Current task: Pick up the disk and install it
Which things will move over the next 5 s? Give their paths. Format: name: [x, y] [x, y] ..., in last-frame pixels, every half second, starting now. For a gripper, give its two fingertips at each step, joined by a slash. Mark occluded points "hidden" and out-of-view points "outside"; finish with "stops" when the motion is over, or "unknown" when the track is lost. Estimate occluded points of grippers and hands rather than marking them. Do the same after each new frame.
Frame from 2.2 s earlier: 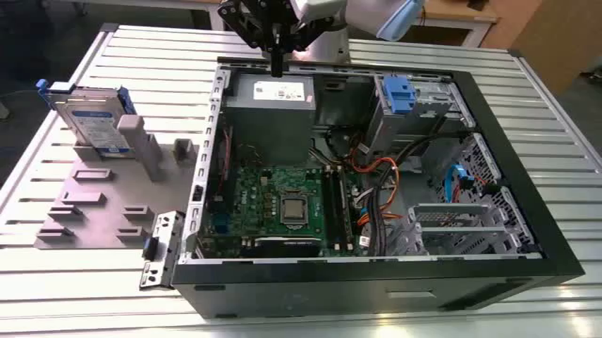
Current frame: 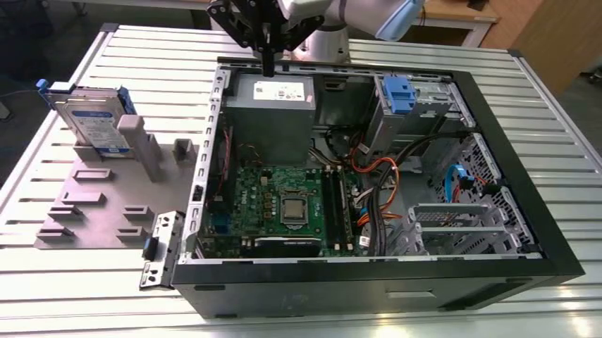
black robot gripper: [265, 76]/[271, 76] [258, 75]/[264, 75] [250, 75]/[256, 75] [242, 75]/[247, 75] [234, 75]/[240, 75] [227, 74]/[232, 74] [222, 74]/[228, 74] [218, 74]/[224, 74] [214, 73]/[220, 73] [210, 73]/[215, 73] [207, 73]/[213, 73]

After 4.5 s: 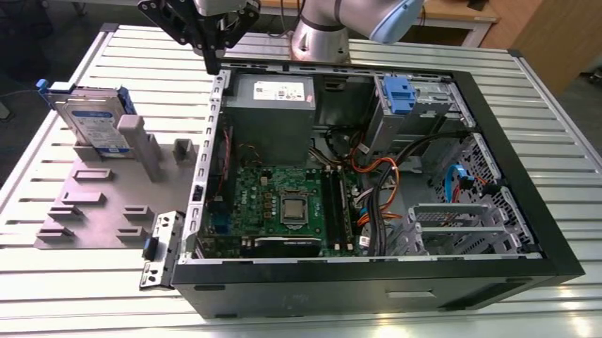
black robot gripper: [210, 73]/[215, 73] [207, 73]/[213, 73] [204, 73]/[210, 73] [201, 73]/[207, 73] [201, 73]/[206, 73] [200, 73]/[206, 73] [200, 73]/[205, 73] [198, 73]/[203, 73] [195, 73]/[201, 73] [190, 72]/[196, 72] [186, 72]/[192, 72]

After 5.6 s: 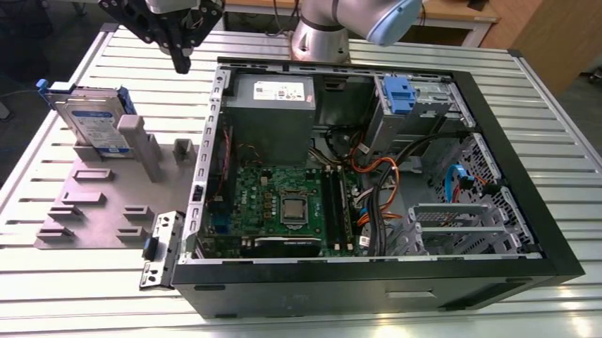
black robot gripper: [180, 72]/[185, 72] [173, 72]/[179, 72] [166, 72]/[172, 72] [160, 72]/[165, 72] [155, 72]/[161, 72] [151, 72]/[157, 72] [148, 72]/[154, 72] [144, 71]/[150, 71] [140, 71]/[146, 71] [136, 71]/[142, 71] [132, 71]/[137, 71]

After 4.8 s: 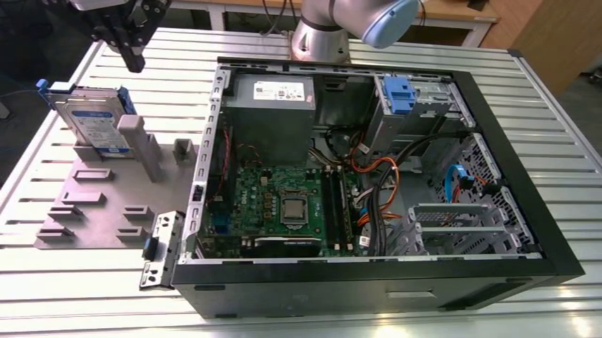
black robot gripper: [134, 71]/[139, 71] [129, 70]/[134, 70] [124, 70]/[130, 70] [121, 70]/[127, 70] [121, 70]/[127, 70] [119, 71]/[125, 71] [116, 71]/[121, 71] [102, 73]/[108, 73] [92, 74]/[98, 74] [87, 77]/[92, 77] [82, 82]/[87, 82]

